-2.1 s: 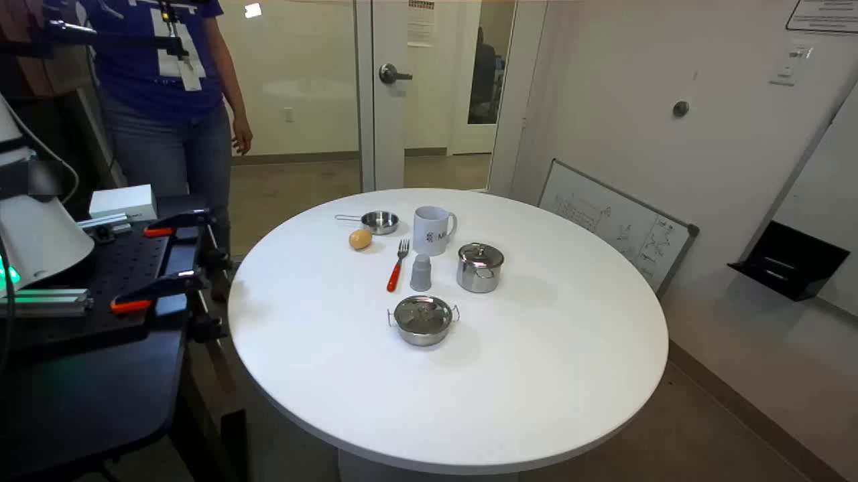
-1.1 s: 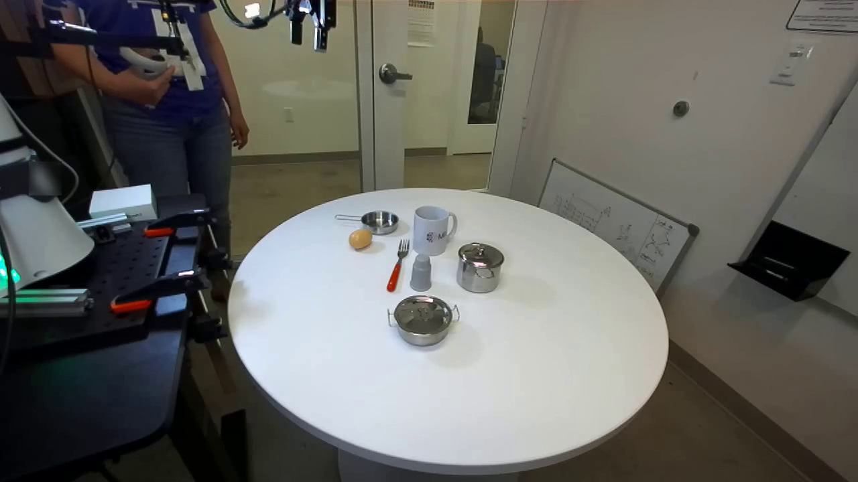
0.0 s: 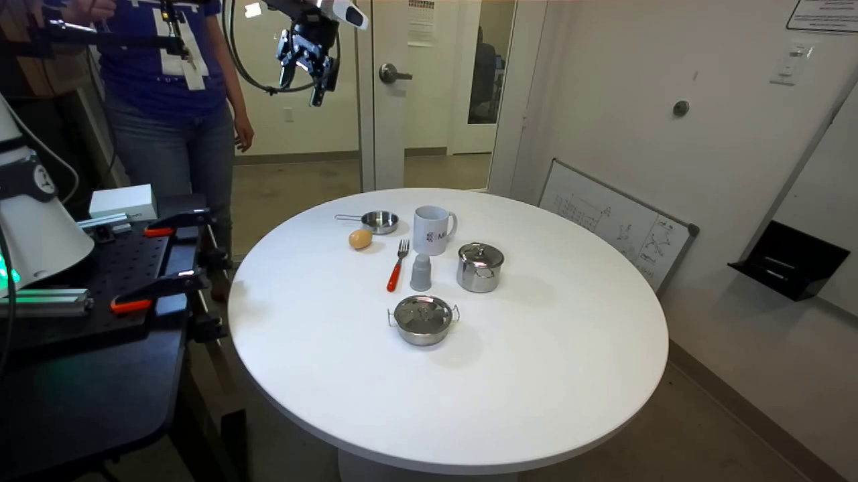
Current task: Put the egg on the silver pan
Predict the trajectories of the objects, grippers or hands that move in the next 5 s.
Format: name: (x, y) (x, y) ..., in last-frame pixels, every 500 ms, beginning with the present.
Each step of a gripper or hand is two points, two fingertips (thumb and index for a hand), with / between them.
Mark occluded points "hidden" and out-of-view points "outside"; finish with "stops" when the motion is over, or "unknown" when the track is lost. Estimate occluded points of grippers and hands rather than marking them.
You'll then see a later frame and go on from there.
human hand on the left: (107, 0)/(115, 8) (118, 3)/(127, 11) (126, 5)/(135, 13) outside (115, 1)/(125, 6) (126, 1)/(140, 5) (126, 1)/(141, 5) (126, 0)/(142, 4) (121, 0)/(136, 4) (110, 0)/(122, 5) (114, 7)/(126, 13)
gripper: (314, 107)/(287, 89) (332, 162)/(306, 144) (347, 197)/(323, 179) (350, 205)/(327, 189) (355, 224)/(333, 208) (368, 228)/(344, 214) (371, 233)/(346, 219) (372, 236)/(347, 223) (374, 238)/(348, 226) (382, 240)/(355, 229) (385, 247)/(358, 236)

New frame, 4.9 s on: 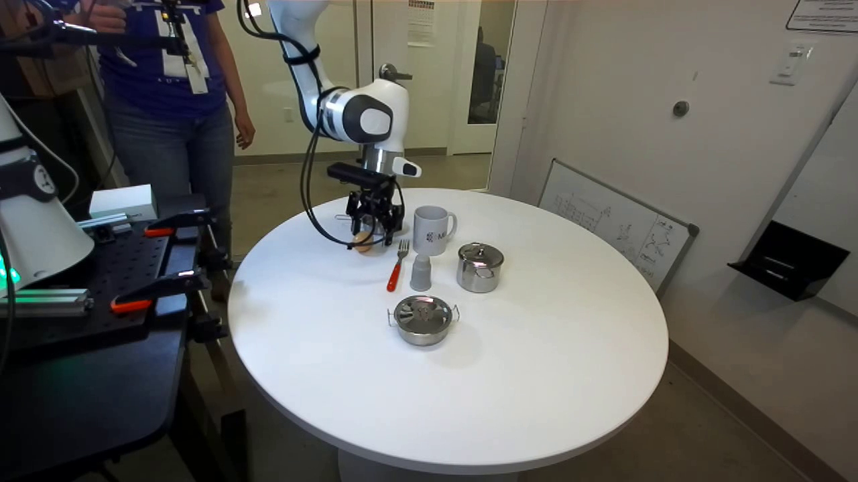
brown egg: (363, 242) (362, 242) (365, 241) (369, 232) (374, 215) (375, 207) (375, 207) (377, 211) (377, 217) (378, 218) (384, 218)
human hand on the left: (114, 7)/(126, 13) (113, 7)/(125, 13) (113, 7)/(125, 13) outside outside (154, 1)/(168, 6) (165, 3)/(180, 6) (170, 8)/(187, 9) (172, 13)/(188, 19) (170, 7)/(188, 10) (161, 2)/(177, 7)
gripper: (386, 246)/(358, 236) (380, 250)/(355, 240) (374, 251)/(359, 245) (377, 244)/(362, 238) (385, 222)/(370, 217) (382, 212)/(367, 208) (382, 213)/(366, 209) (384, 219)/(369, 215) (385, 225)/(369, 220) (386, 226)/(370, 221) (396, 225)/(370, 217)

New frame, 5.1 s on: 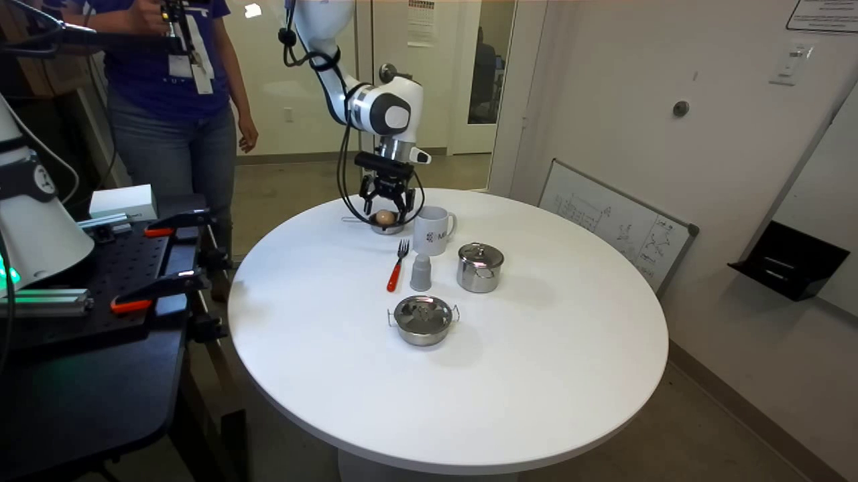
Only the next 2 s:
gripper: (398, 225)/(370, 216) (400, 224)/(379, 218) (409, 217)/(385, 210) (414, 210)/(387, 204) (416, 191)/(386, 184)

